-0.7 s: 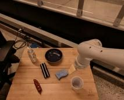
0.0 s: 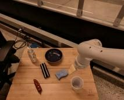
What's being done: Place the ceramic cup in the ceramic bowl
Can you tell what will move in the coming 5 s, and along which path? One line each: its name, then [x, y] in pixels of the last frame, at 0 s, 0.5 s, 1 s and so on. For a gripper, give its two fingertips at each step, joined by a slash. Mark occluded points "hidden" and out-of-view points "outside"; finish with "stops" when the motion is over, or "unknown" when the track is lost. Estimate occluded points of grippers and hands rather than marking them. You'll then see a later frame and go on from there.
white cup: [77, 83] [77, 83] [77, 83] [77, 83] [77, 82] [77, 82] [77, 82] [77, 82] [77, 82] [77, 81] [74, 79]
robot's right gripper: [70, 74]/[83, 69] [70, 74]/[83, 69] [70, 74]/[83, 69] [71, 74]/[83, 69] [71, 79]/[84, 74] [71, 81]/[84, 75] [72, 80]/[86, 75] [77, 80]/[90, 77] [76, 83]/[88, 81] [80, 81]/[84, 81] [81, 77]/[83, 76]

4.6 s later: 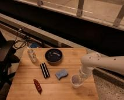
white cup: [77, 81] [74, 78] [71, 74] [68, 71] [65, 68] [62, 64] [59, 61] [56, 57] [53, 54] [50, 50] [47, 47]
robot's right gripper: [80, 81]/[83, 80] [80, 75]/[82, 75] [78, 69]/[80, 68] [75, 65]/[77, 64] [72, 62]/[74, 61] [66, 59]/[68, 58] [64, 57]/[66, 55] [61, 55]/[63, 54] [60, 54]/[62, 53] [56, 50]/[58, 49] [51, 46]/[53, 44]

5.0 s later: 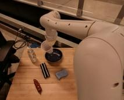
white cup: [47, 47] [48, 47] [48, 48] [49, 49] [49, 49] [50, 50] [50, 50] [51, 51] [51, 52] stops
robot's right gripper: [51, 46]/[53, 44] [53, 47]/[55, 46] [54, 48]/[56, 47] [55, 48]/[57, 47] [55, 47]/[57, 46] [55, 47]/[57, 46] [55, 47]/[57, 46] [56, 48]/[58, 47] [55, 48]/[57, 47] [54, 51]/[58, 50] [54, 52]/[59, 50]

